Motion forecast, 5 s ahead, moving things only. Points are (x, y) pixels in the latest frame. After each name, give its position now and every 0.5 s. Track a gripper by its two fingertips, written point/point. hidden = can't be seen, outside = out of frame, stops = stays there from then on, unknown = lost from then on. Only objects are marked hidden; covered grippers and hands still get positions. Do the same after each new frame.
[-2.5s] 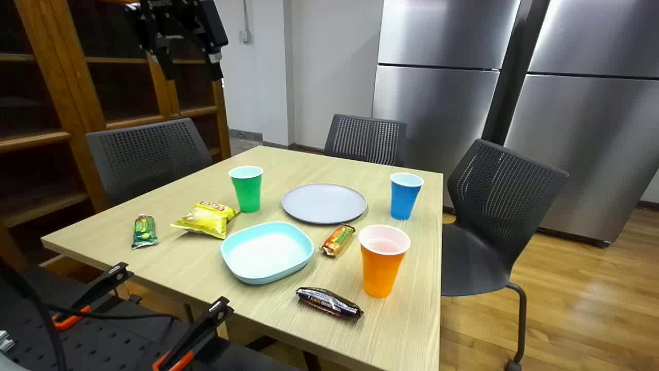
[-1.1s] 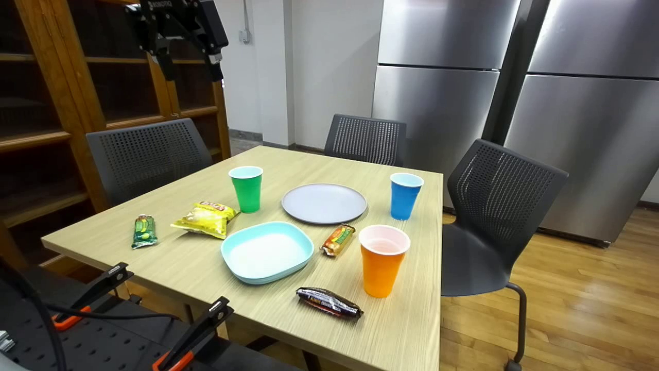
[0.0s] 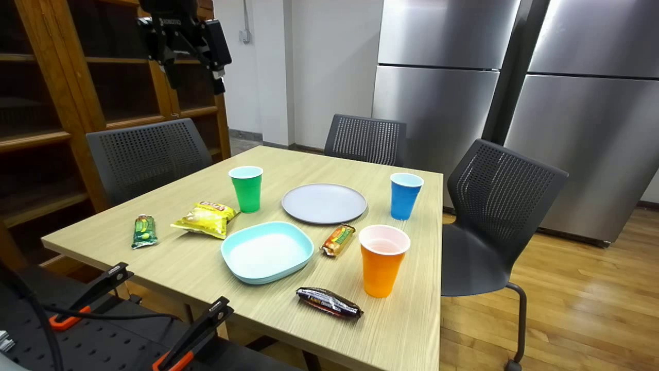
gripper: (221, 92)/(181, 88) (236, 100)/(200, 93) (260, 117)/(227, 109) (274, 123)/(243, 115) (278, 134)/(249, 127) (278, 138)/(250, 132) (275, 140)/(247, 134) (270, 157)/(244, 149) (270, 168)/(244, 160) (271, 176)/(247, 169) (270, 183)/(245, 176)

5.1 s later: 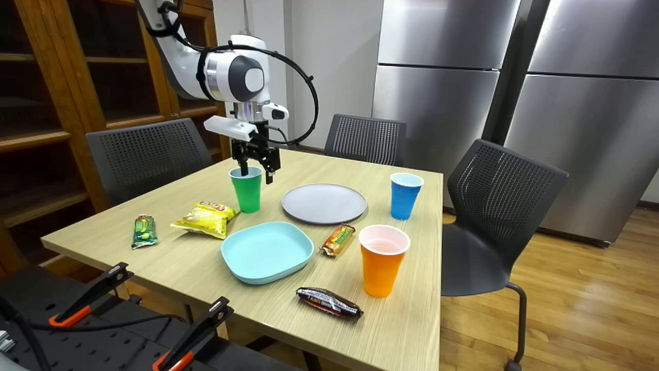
green plastic cup: (247, 190) (246, 190) (245, 189) (249, 171) (269, 156) (290, 157) (295, 166) (298, 175) (300, 179) stops
gripper: (270, 183)/(245, 176) (263, 185)/(252, 182) (257, 184)/(256, 184) (261, 167)/(260, 166) (280, 154)/(280, 154) (299, 158)/(298, 157) (301, 168)/(301, 167) (304, 177)/(304, 177) (306, 181)/(305, 180) (308, 178)/(301, 168) (319, 154)/(309, 139)

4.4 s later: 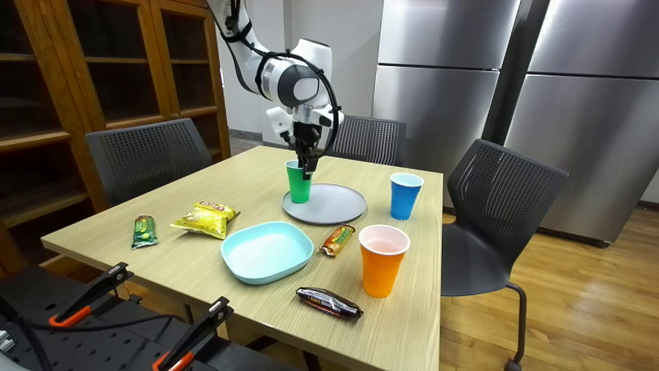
gripper: (307, 180)/(302, 172) (316, 158)/(306, 143) (334, 148)/(324, 132) (333, 148)/(324, 133) (342, 152)/(341, 137) (366, 155)/(373, 141) (381, 161)/(394, 148) (383, 174)/(397, 163) (385, 173)/(401, 162) (394, 173)/(410, 161) (397, 179)/(413, 167)

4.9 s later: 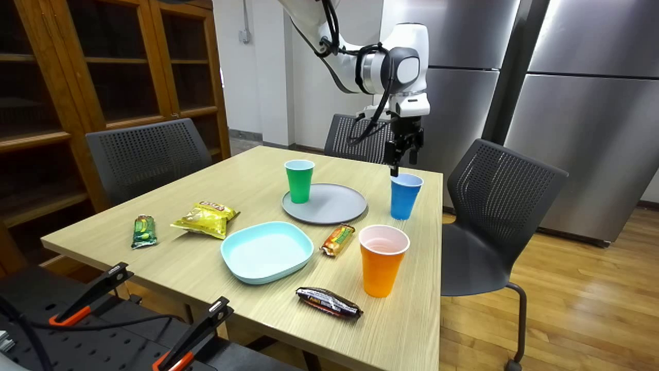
blue plastic cup: (405, 195) (405, 195) (405, 195) (405, 195) (405, 195) (405, 196) (406, 198) (407, 193) (401, 185) (384, 183) (363, 183)
gripper: (397, 178)/(413, 166) (394, 181)/(411, 170) (394, 189)/(410, 178) (390, 195)/(407, 185) (388, 198)/(405, 188) (391, 202)/(403, 194) (397, 199)/(400, 197) (402, 194)/(402, 193) (397, 183)/(398, 182) (379, 183)/(379, 182) (357, 183)/(358, 182)

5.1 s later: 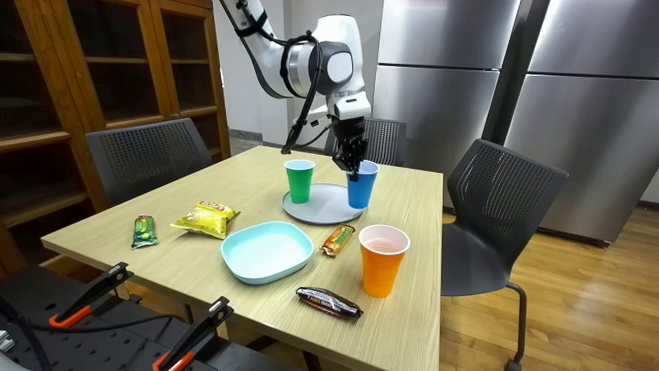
blue plastic cup: (360, 183) (352, 178) (346, 173) (346, 174) (347, 178) (349, 184) stops
gripper: (355, 182)/(356, 181) (343, 178)/(344, 177) (341, 171)/(342, 171) (342, 173)/(342, 172) (343, 176)/(343, 175) (343, 179)/(344, 178) (342, 175)/(349, 166) (342, 160)/(352, 147) (345, 156)/(351, 143) (349, 163)/(349, 150) (357, 182)/(346, 171)

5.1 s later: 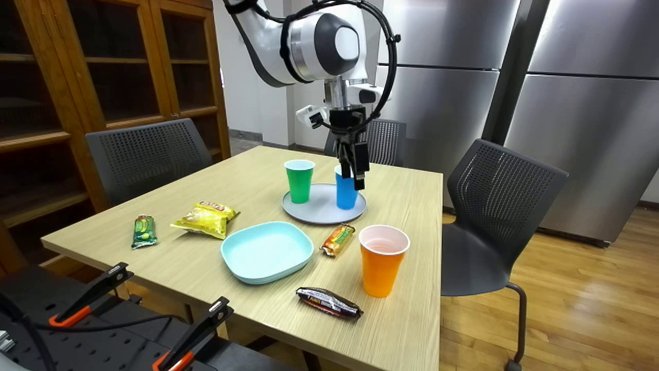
gripper: (361, 189)/(347, 178) (361, 215)/(342, 208) (359, 228)/(338, 222) (361, 230)/(338, 225) (361, 231)/(337, 226) (361, 238)/(333, 235) (361, 237)/(330, 235) (356, 238)/(324, 237) (352, 242)/(334, 242) (351, 242)/(337, 241) (350, 238)/(336, 237)

